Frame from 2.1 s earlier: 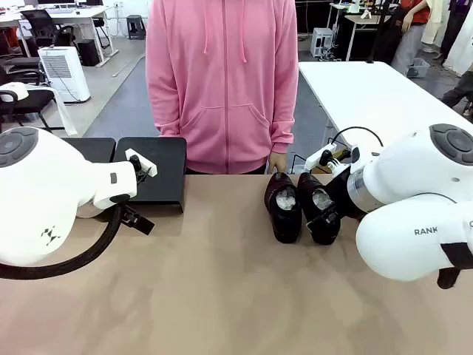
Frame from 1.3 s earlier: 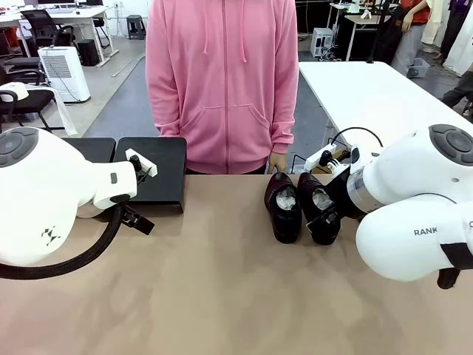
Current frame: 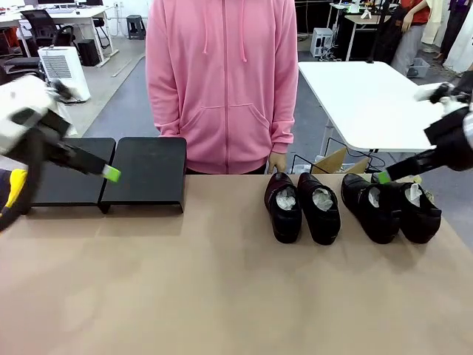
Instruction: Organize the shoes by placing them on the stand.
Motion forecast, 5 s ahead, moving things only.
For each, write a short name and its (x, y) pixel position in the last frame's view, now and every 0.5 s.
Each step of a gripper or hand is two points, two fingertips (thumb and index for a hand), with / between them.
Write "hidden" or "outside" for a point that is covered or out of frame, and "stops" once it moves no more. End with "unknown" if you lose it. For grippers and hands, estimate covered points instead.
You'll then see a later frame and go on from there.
dark burgundy leather shoe: (283, 208) (283, 208) (283, 208) (276, 197) (255, 144) (242, 109) (243, 101) (250, 99) (248, 96) (246, 94) (244, 91)
brown wooden shoe brush: hidden hidden hidden hidden hidden hidden hidden (234, 86) (234, 82) (234, 79) (234, 75)
hand on the left: outside outside outside outside outside outside outside (233, 75)/(241, 75) (233, 72)/(242, 71) (233, 68)/(242, 66) (234, 64)/(243, 62)
hand on the right: (269, 172)/(279, 175) (277, 172)/(287, 175) (271, 186)/(300, 194) (262, 182)/(292, 190) (247, 127)/(267, 147) (235, 97)/(244, 124) (242, 91)/(243, 120) (258, 87)/(251, 117) (257, 86)/(248, 114) (256, 85)/(245, 111) (256, 84)/(242, 108)
robot's left gripper: (114, 177)/(89, 169) (67, 156)/(44, 154) stops
robot's right gripper: (409, 171)/(381, 178) (443, 179)/(419, 181) (447, 181)/(422, 182) (447, 180)/(422, 182) (447, 180)/(422, 182) (448, 180)/(422, 182) (449, 179)/(422, 181) (445, 157)/(414, 161) (427, 163)/(404, 167) (410, 174)/(396, 176) (401, 191)/(388, 193)

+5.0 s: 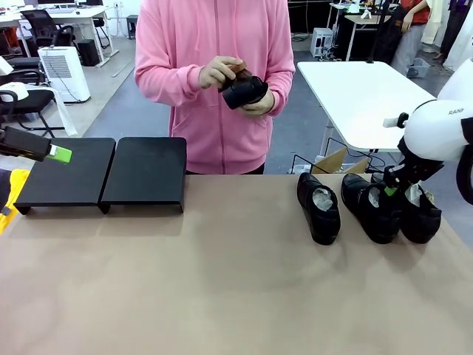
dark burgundy leather shoe: (244, 91) (246, 89) (243, 85) (238, 91) (235, 102) (236, 114) (235, 117) (236, 121) (236, 123) (236, 123) (236, 118)
black leather shoe: (371, 208) (371, 208) (371, 208) (371, 203) (372, 191) (381, 157) (378, 163) (337, 190) (273, 240) (237, 261) (240, 272)
brown wooden shoe brush: (234, 75) (234, 73) (231, 70) (227, 71) (224, 79) (225, 105) (225, 109) (227, 111) (222, 115) (220, 124) (208, 123)
hand on the left: (234, 64)/(243, 62) (234, 63)/(244, 61) (229, 58)/(238, 55) (226, 61)/(235, 63) (225, 70)/(234, 78) (230, 95)/(232, 104) (228, 97)/(232, 106) (230, 98)/(233, 108) (225, 104)/(228, 116) (223, 112)/(225, 124) (216, 113)/(211, 127)
hand on the right: (256, 84)/(242, 108) (258, 84)/(242, 106) (257, 80)/(243, 100) (253, 84)/(247, 104) (249, 90)/(250, 108) (246, 98)/(245, 111) (245, 99)/(245, 114) (246, 102)/(249, 118) (246, 104)/(249, 119) (246, 106)/(248, 121) (248, 102)/(249, 119)
robot's right gripper: (401, 191)/(388, 193) (396, 203)/(383, 205) (392, 211)/(380, 212) (388, 212)/(386, 212) (394, 189)/(393, 189) (404, 163)/(403, 163) (407, 166)/(406, 166) (369, 174)/(367, 174) (296, 243)/(295, 243) (255, 270)/(253, 270) (258, 280)/(249, 278)

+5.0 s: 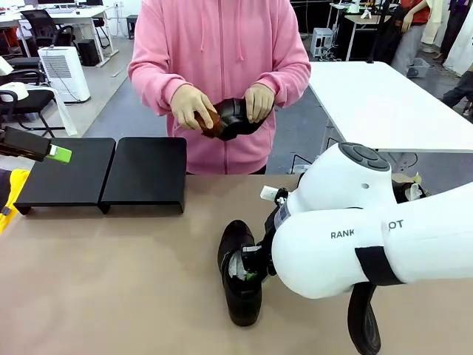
dark burgundy leather shoe: (236, 118) (241, 104) (250, 97) (256, 94) (261, 95) (264, 91) (258, 90) (263, 89) (264, 88) (266, 92) (268, 97)
brown wooden shoe brush: (208, 123) (220, 97) (230, 86) (236, 80) (238, 78) (239, 77) (240, 73) (243, 68) (241, 71) (241, 80) (241, 92)
hand on the left: (216, 113)/(211, 127) (222, 85)/(219, 98) (229, 75)/(233, 79) (234, 70)/(242, 70) (239, 68)/(249, 68) (240, 66)/(250, 65) (240, 62)/(250, 60) (242, 57)/(253, 56) (242, 58)/(252, 57) (244, 68)/(254, 68) (247, 80)/(257, 81)
hand on the right: (248, 102)/(249, 119) (250, 88)/(251, 116) (261, 87)/(252, 117) (265, 85)/(247, 110) (265, 84)/(237, 98) (264, 81)/(238, 98) (261, 80)/(233, 100) (267, 80)/(240, 98) (274, 81)/(248, 110) (282, 81)/(271, 107) (289, 82)/(297, 101)
robot's left gripper: (66, 157)/(43, 155) (66, 157)/(43, 155) (66, 157)/(43, 155) (66, 157)/(43, 155) (148, 180)/(122, 173) (192, 223)/(153, 215) (212, 237)/(171, 228) (292, 282)/(244, 273) (295, 271)/(250, 267) (294, 281)/(252, 277) (290, 282)/(257, 279)
robot's right gripper: (258, 280)/(249, 278) (274, 268)/(246, 261) (298, 256)/(259, 247) (294, 262)/(254, 253) (341, 224)/(302, 207) (392, 220)/(353, 198) (411, 222)/(371, 201) (421, 223)/(379, 201) stops

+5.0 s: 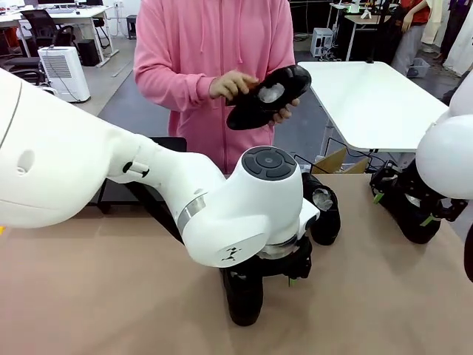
dark burgundy leather shoe: (268, 97) (273, 98) (264, 95) (270, 92) (277, 90) (281, 92) (277, 94) (262, 93) (267, 91) (269, 99) (264, 105)
black leather shoe: (240, 272) (245, 271) (245, 271) (180, 237) (127, 198) (110, 165) (118, 159) (126, 166) stops
brown wooden shoe brush: (241, 92) (238, 94) (243, 77) (248, 76) (252, 79) (252, 84) (250, 84) (252, 82) (250, 79) (240, 84) (244, 83)
hand on the left: (247, 80)/(257, 81) (243, 82)/(253, 82) (247, 65)/(258, 63) (247, 67)/(258, 67) (250, 69)/(258, 74) (251, 71)/(256, 81) (248, 71)/(255, 78) (248, 70)/(257, 72) (248, 68)/(258, 70) (240, 74)/(246, 79) (245, 70)/(251, 73)
hand on the right: (289, 82)/(297, 101) (293, 86)/(300, 108) (283, 85)/(282, 117) (278, 86)/(263, 104) (277, 86)/(254, 99) (279, 88)/(257, 105) (279, 89)/(253, 107) (273, 87)/(242, 105) (276, 87)/(247, 103) (278, 90)/(247, 110) (278, 91)/(261, 111)
robot's left gripper: (290, 282)/(257, 279) (275, 280)/(263, 280) (266, 278)/(265, 278) (243, 265)/(241, 265) (130, 192)/(128, 191) (121, 163)/(120, 163) (124, 157)/(123, 157) (133, 168)/(132, 168) (129, 165)/(128, 164) (132, 168)/(124, 166) (134, 157)/(120, 155)

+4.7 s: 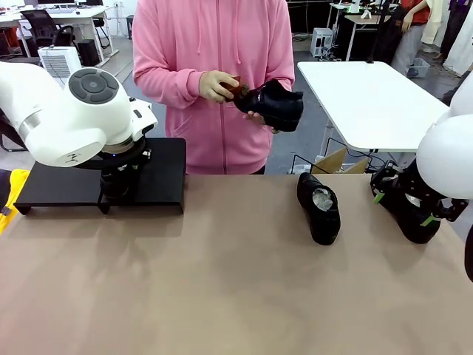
dark burgundy leather shoe: (271, 105) (260, 105) (267, 110) (270, 110) (268, 124) (272, 159) (276, 195) (279, 209) stops
brown wooden shoe brush: (234, 89) (251, 79) (242, 98) (212, 111) (199, 113) (205, 116) (211, 119) (214, 119) (214, 121) (203, 123) (210, 124)
hand on the left: (235, 77)/(239, 84) (252, 65)/(260, 66) (244, 86)/(254, 87) (214, 101)/(219, 112) (200, 103)/(201, 119) (207, 106)/(206, 122) (214, 108)/(211, 125) (217, 109)/(214, 126) (216, 110)/(215, 128) (205, 113)/(208, 131) (212, 114)/(214, 132)
hand on the right: (280, 92)/(248, 115) (276, 90)/(271, 108) (275, 90)/(298, 112) (278, 91)/(280, 119) (279, 105)/(266, 134) (275, 139)/(279, 162) (271, 174)/(292, 191) (274, 187)/(297, 200) (273, 160)/(287, 167) (256, 163)/(260, 166) (268, 164)/(273, 168)
robot's left gripper: (135, 165)/(121, 163) (134, 150)/(120, 149) (134, 154)/(120, 153) (138, 151)/(123, 150) (151, 160)/(136, 162) (145, 195)/(128, 196) stops
robot's right gripper: (419, 223)/(378, 201) (419, 223)/(378, 201) (419, 223)/(378, 201) (419, 223)/(378, 201) (419, 223)/(378, 201) (419, 223)/(378, 201) (419, 223)/(378, 201) (420, 222)/(378, 201) (437, 206)/(396, 191) (426, 196)/(392, 195) (416, 204)/(383, 203)

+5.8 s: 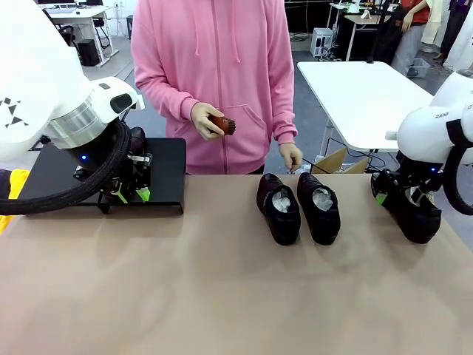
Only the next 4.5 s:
dark burgundy leather shoe: (319, 209) (319, 209) (319, 209) (316, 176) (289, 126) (257, 96) (245, 95) (240, 96) (247, 93) (256, 85)
black leather shoe: (408, 209) (407, 208) (405, 207) (406, 208) (416, 202) (425, 202) (421, 217) (414, 230) (370, 249) (276, 280)
brown wooden shoe brush: (221, 125) (216, 123) (208, 123) (211, 123) (209, 124) (204, 121) (212, 102) (229, 82) (234, 81) (237, 74)
hand on the left: (223, 115)/(223, 133) (219, 114)/(215, 132) (210, 114)/(205, 131) (213, 114)/(210, 132) (211, 115)/(211, 133) (204, 112)/(207, 129) (210, 91)/(216, 100) (227, 69)/(235, 67) (234, 70)/(243, 68) (239, 63)/(248, 60)
hand on the right: (288, 167)/(293, 170) (307, 172)/(328, 179) (302, 189)/(339, 203) (302, 157)/(330, 171) (275, 121)/(293, 133) (242, 101)/(253, 116) (241, 88)/(243, 115) (251, 83)/(244, 115) (261, 81)/(249, 111) (267, 78)/(252, 104)
robot's right gripper: (411, 202)/(379, 202) (401, 210)/(382, 210) (396, 212)/(392, 212) (397, 212)/(395, 212) (399, 211)/(397, 211) (418, 185)/(416, 184) (398, 219)/(396, 218) (402, 220)/(399, 219) (355, 244)/(352, 243) (272, 288)/(270, 288)

